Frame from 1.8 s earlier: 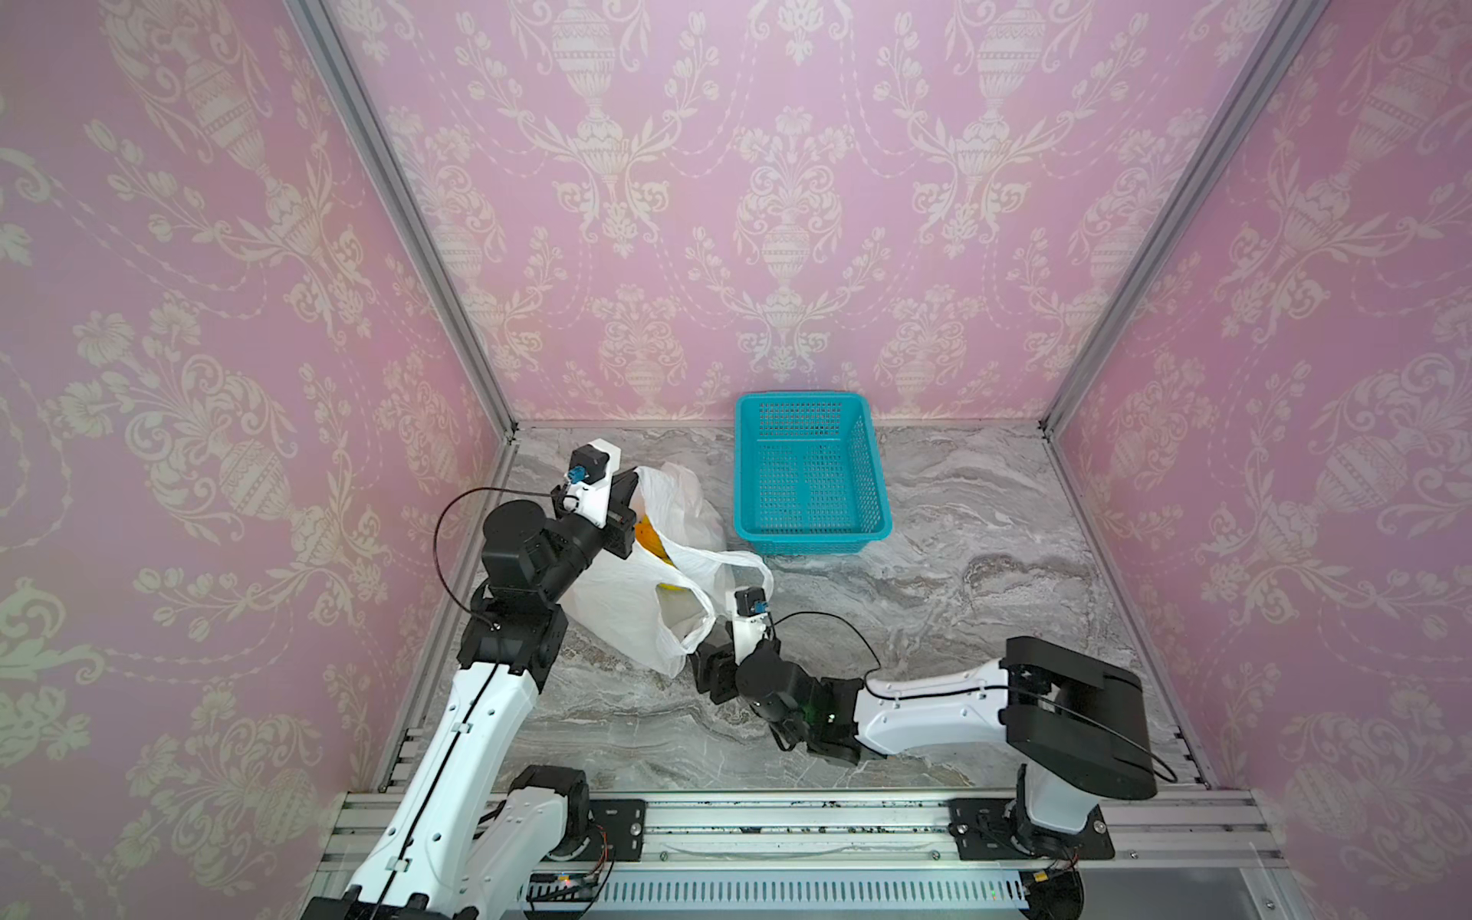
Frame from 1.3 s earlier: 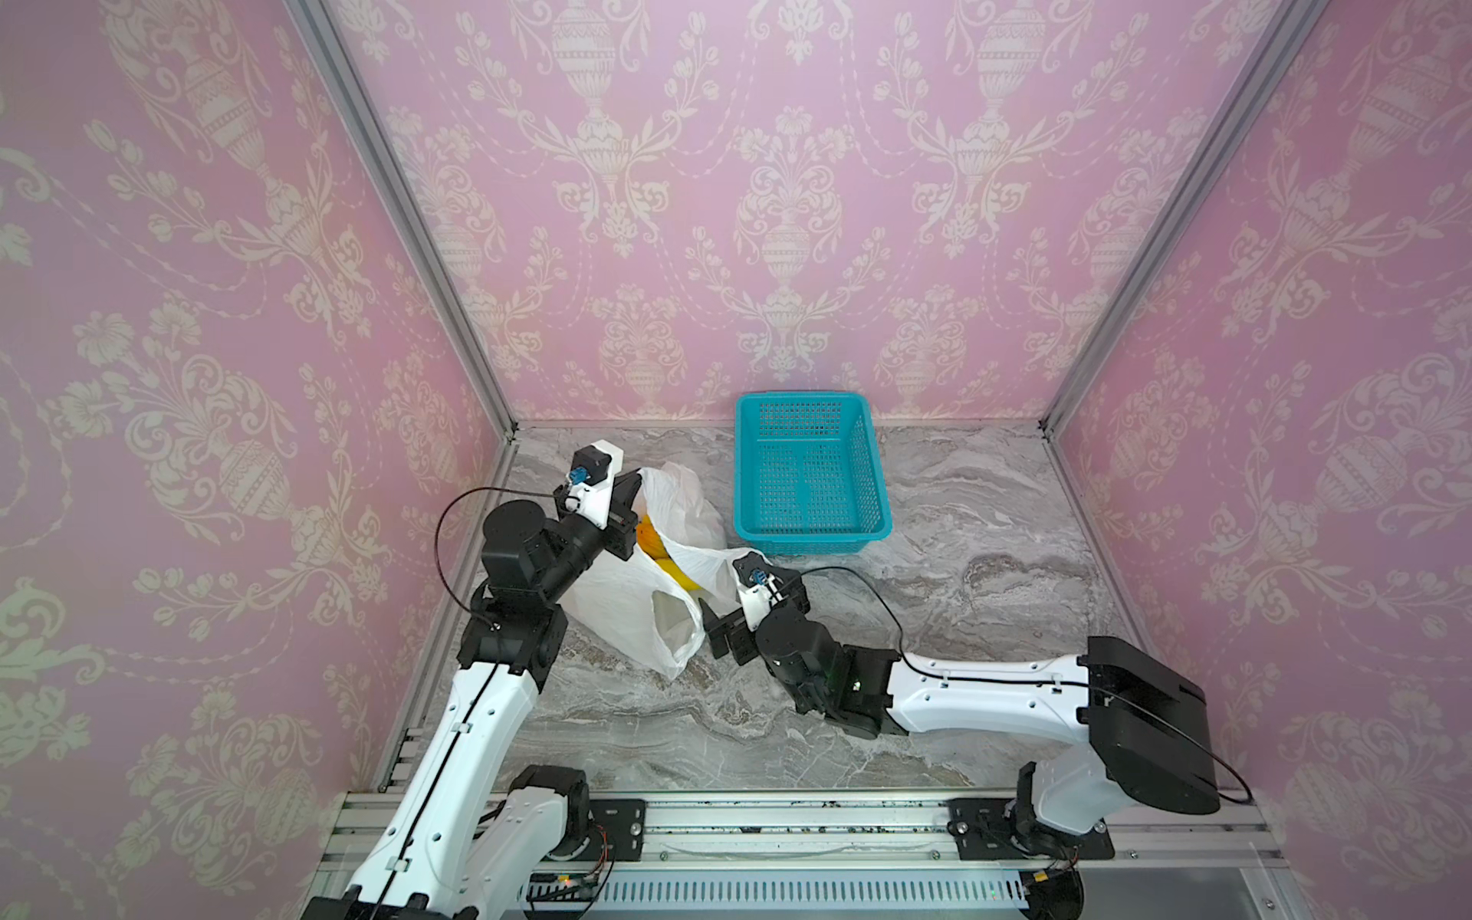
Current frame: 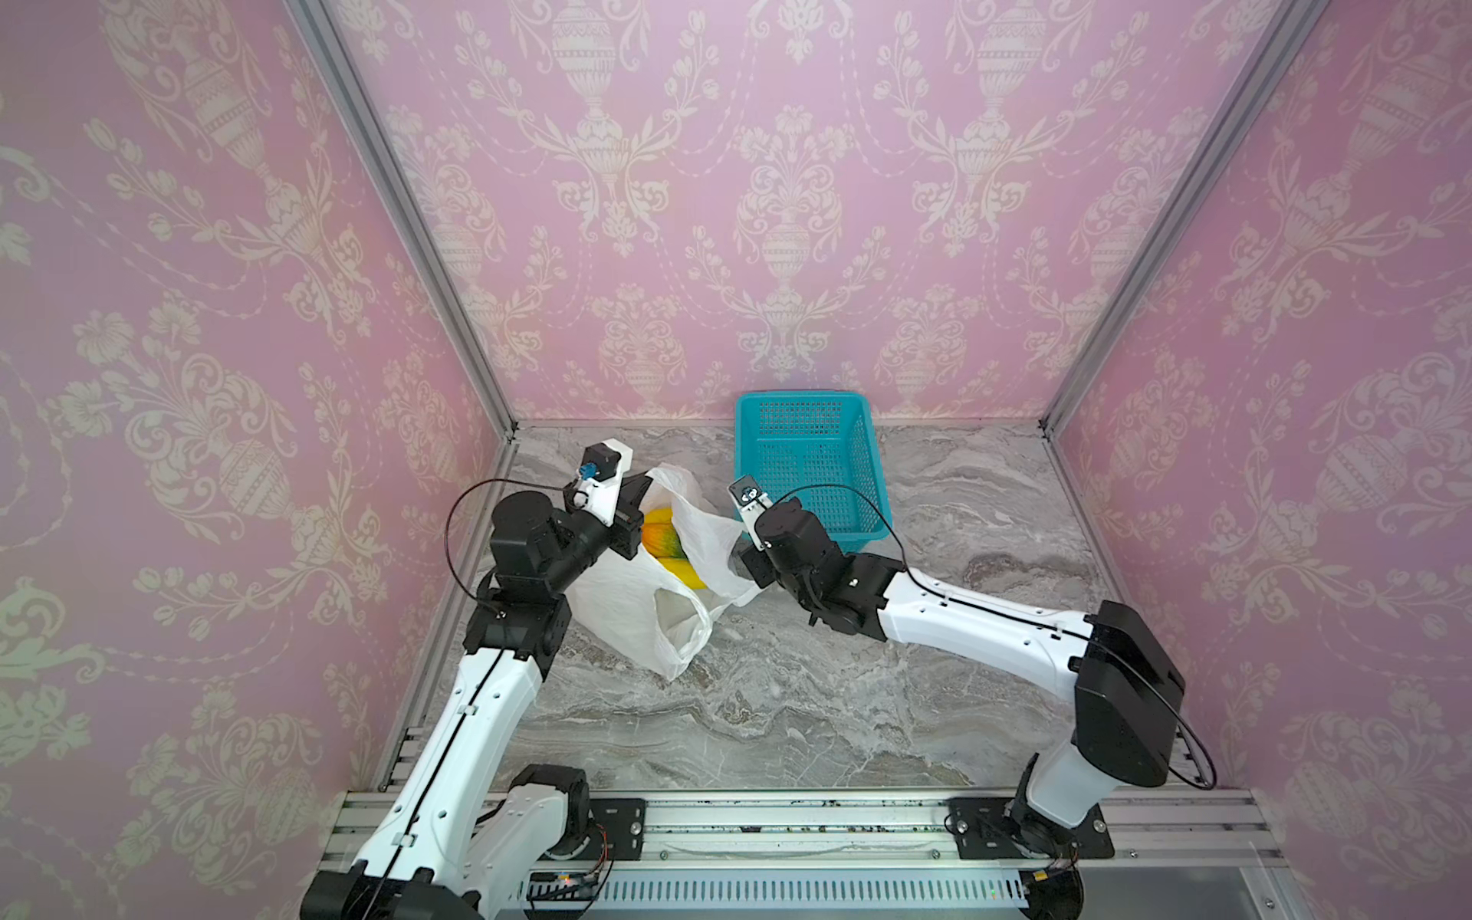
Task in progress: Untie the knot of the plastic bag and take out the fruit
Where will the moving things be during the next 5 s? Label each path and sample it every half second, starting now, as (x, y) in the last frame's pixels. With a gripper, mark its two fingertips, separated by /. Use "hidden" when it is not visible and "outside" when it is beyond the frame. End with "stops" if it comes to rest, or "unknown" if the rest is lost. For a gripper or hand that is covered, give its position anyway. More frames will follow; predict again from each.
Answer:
white plastic bag: (655, 570) (672, 586) (688, 600) stops
orange-green papaya: (665, 540) (670, 553) (679, 566) (696, 577) (699, 582) (699, 582) (699, 582) (698, 582) (693, 584) (686, 595) (737, 605)
yellow mango: (676, 573) (686, 585) (695, 597) (695, 603) (695, 607) (695, 607) (693, 606) hidden hidden (689, 621) (696, 620)
oblong orange fruit: (658, 517) hidden hidden hidden hidden hidden hidden hidden hidden hidden (678, 571)
robot's left gripper: (649, 476)/(650, 477) (664, 490)/(666, 491) (658, 537)/(660, 538) (670, 573)/(671, 574) (670, 571)/(671, 572) (669, 568)/(670, 569) stops
robot's right gripper: (753, 522)/(753, 522) (730, 573)/(773, 523) (716, 555)/(727, 540) (780, 551)/(803, 534) (755, 641)/(785, 588) (681, 687)/(693, 659) (669, 630)/(685, 608) (667, 602)/(689, 576) (678, 585)/(705, 560) (683, 603)/(694, 591) (715, 635)/(725, 617)

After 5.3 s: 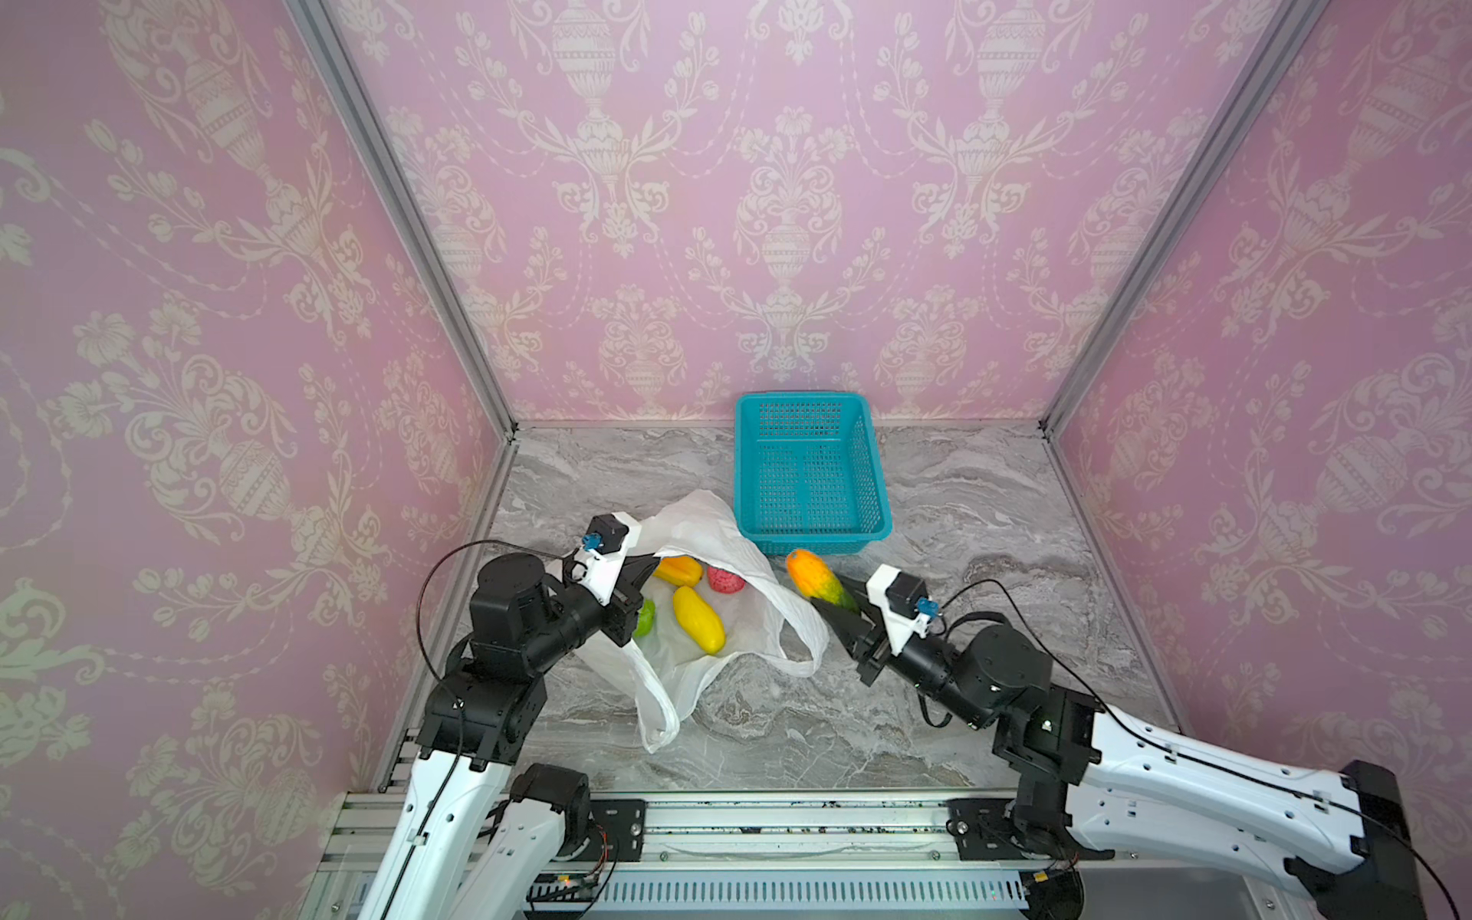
teal plastic basket: (810, 472) (810, 472) (812, 473) (821, 483) (836, 524) (841, 539) stops
orange-green papaya: (821, 584) (865, 488) (813, 473) (831, 506) (839, 559) hidden hidden (879, 582) stops
robot's right gripper: (811, 598)/(824, 581) (860, 498)/(876, 496) (806, 485)/(819, 484) (831, 522)/(845, 522) (832, 576)/(847, 575) (840, 583)/(856, 581) (848, 579)/(893, 578) (866, 560)/(911, 558) (806, 629)/(836, 601) (685, 681)/(702, 650) (686, 639)/(714, 609)

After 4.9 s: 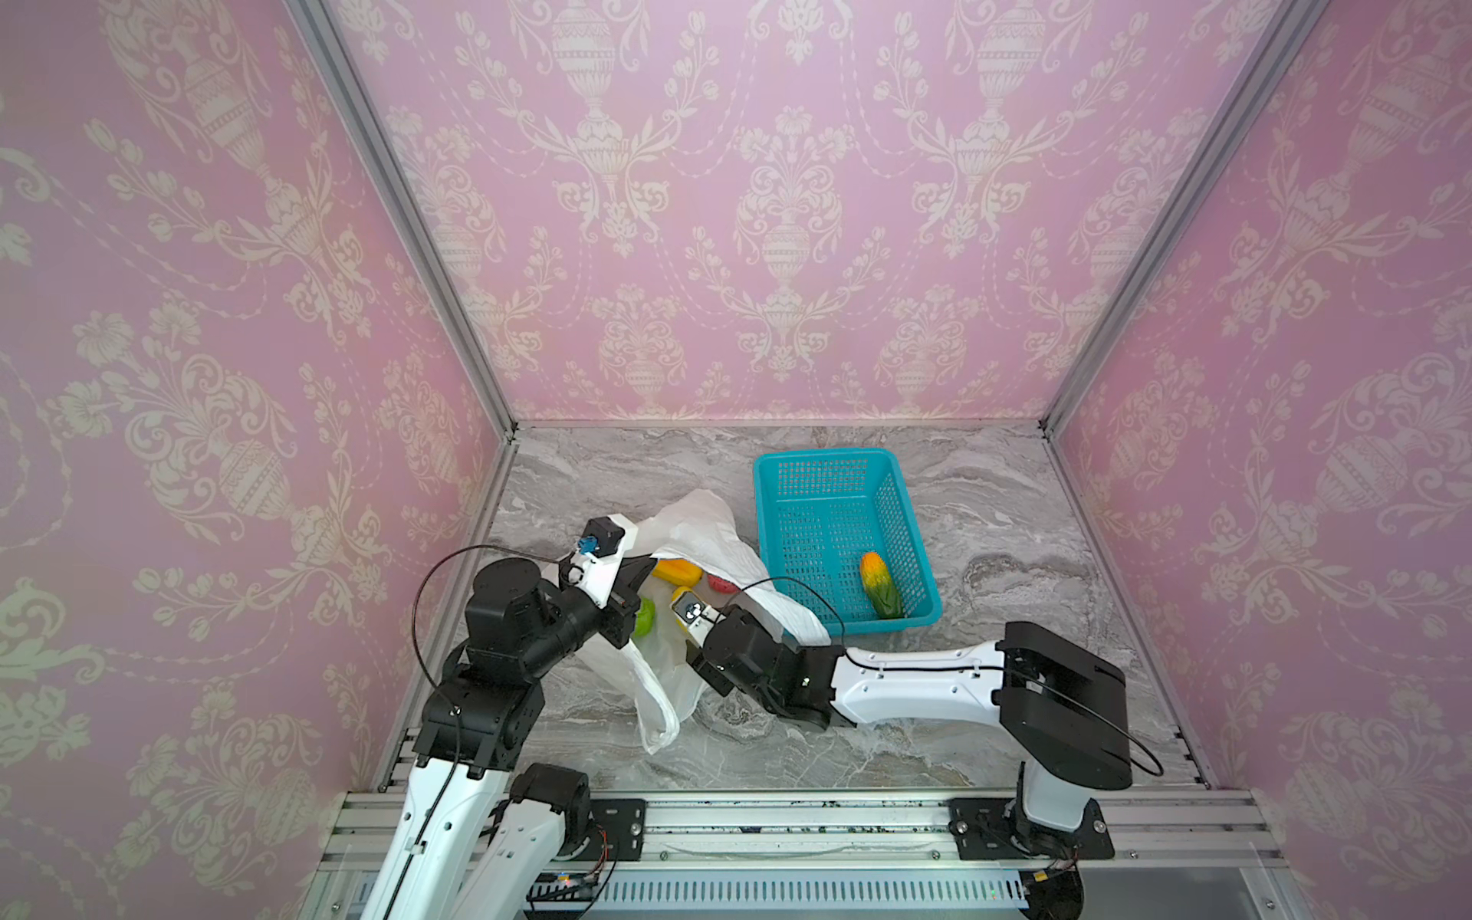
yellow mango: (697, 619) hidden (692, 614) (685, 637) (777, 621) (809, 597) (841, 573) (860, 557) (824, 568) stops
robot's right gripper: (689, 643)/(713, 614) (681, 634)/(711, 603) (686, 636)/(703, 618) (685, 654)/(700, 633) (758, 643)/(773, 619) (869, 562)/(891, 555) (868, 555)/(888, 555) (852, 564)/(871, 564) (838, 561)/(879, 561) (800, 583)/(826, 570) (843, 594)/(864, 571)

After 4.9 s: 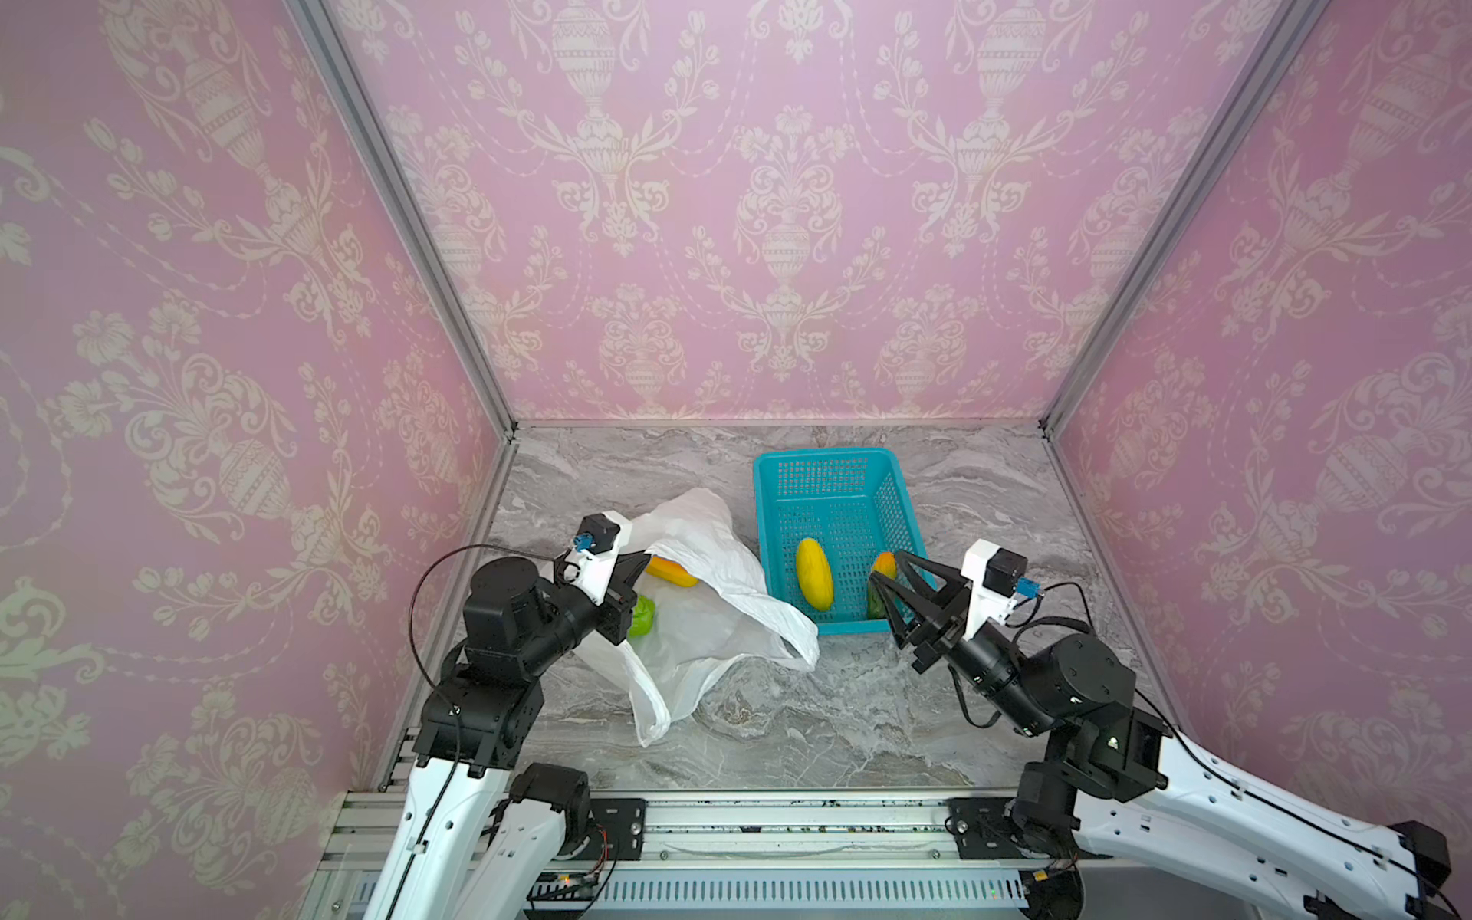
robot's right gripper: (867, 575)/(889, 556) (692, 658)/(706, 637) (630, 638)/(643, 622) (599, 608)/(615, 585) (594, 579)/(596, 576) (579, 579)/(581, 575) (576, 574)/(579, 567) (595, 598)/(596, 595) (617, 634)/(618, 634) (664, 646)/(664, 645) (642, 652)/(658, 626)

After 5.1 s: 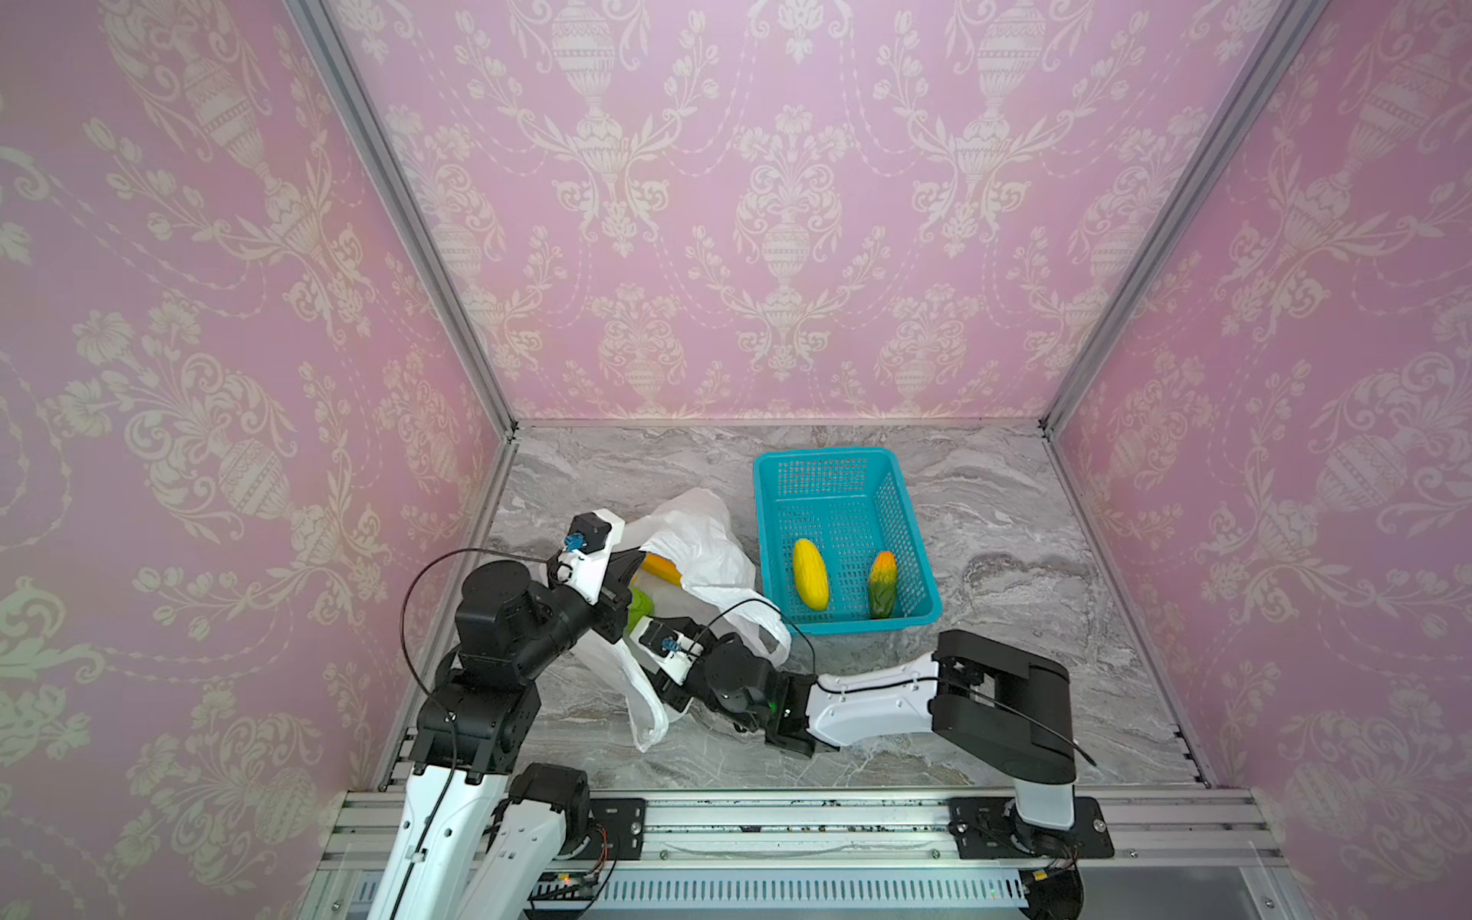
round green fruit: (635, 609) hidden hidden hidden (707, 612) (840, 538) (851, 510) (845, 513) (840, 524) (848, 541) (851, 545)
robot's right gripper: (626, 656)/(650, 621) (610, 619)/(654, 578) (621, 624)/(656, 592) (641, 628)/(663, 604) (686, 637)/(707, 604) (822, 547)/(855, 529) (834, 517)/(865, 514) (828, 527)/(855, 526) (821, 528)/(857, 529) (835, 525)/(879, 524) (824, 562)/(862, 538)

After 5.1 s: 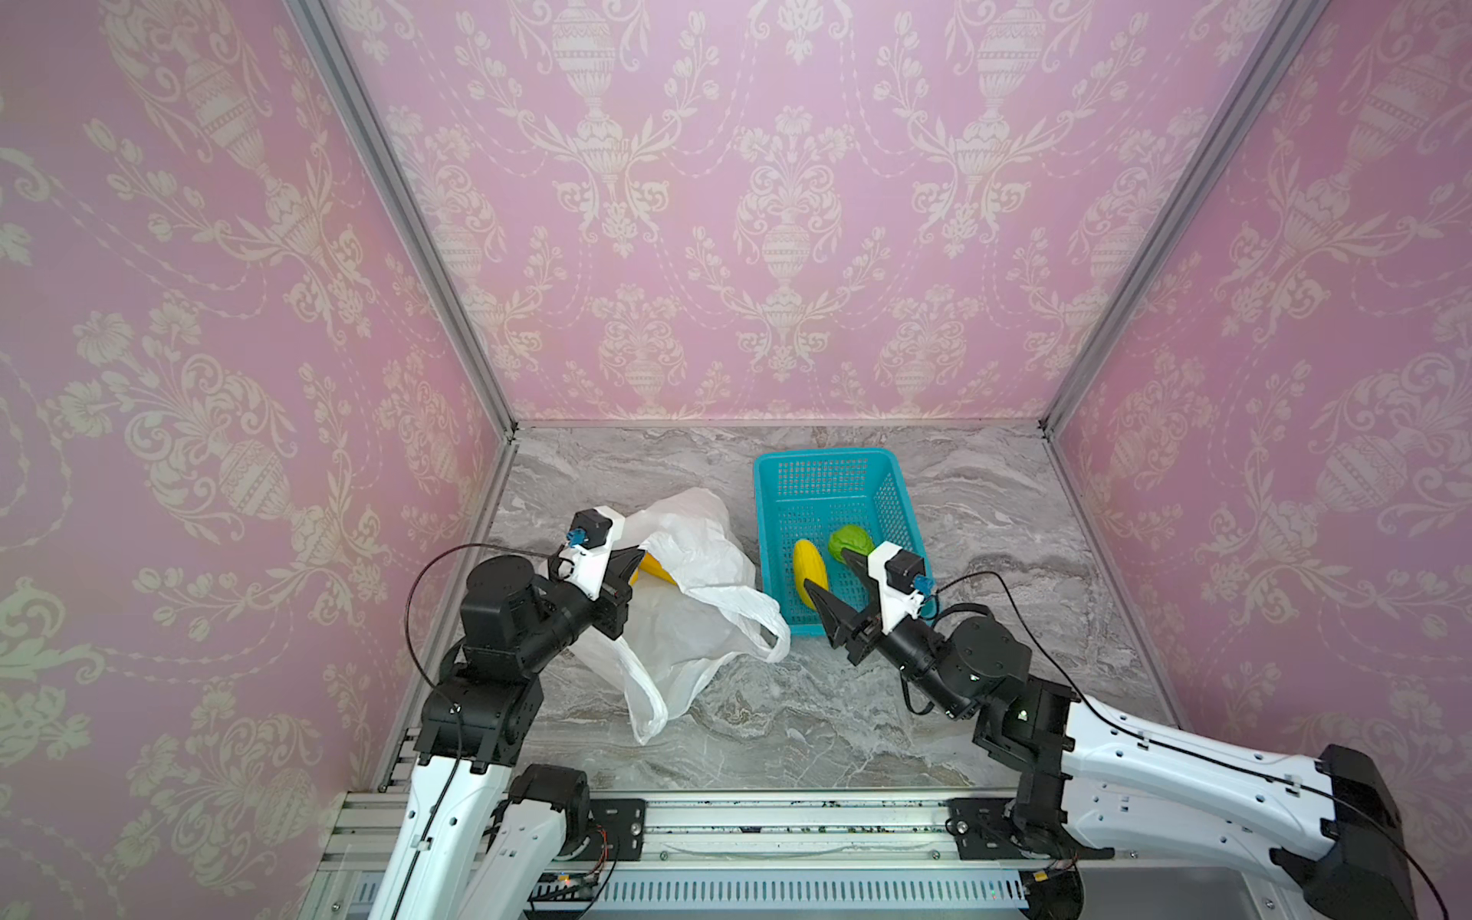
robot's right gripper: (807, 580)/(842, 552) (701, 639)/(727, 606) (660, 665)/(687, 631) (674, 654)/(701, 624) (615, 647)/(654, 615) (575, 599)/(629, 572) (585, 570)/(637, 550) (600, 572)/(637, 559) (613, 579)/(638, 569) (578, 550)/(627, 533) (593, 549)/(630, 539)

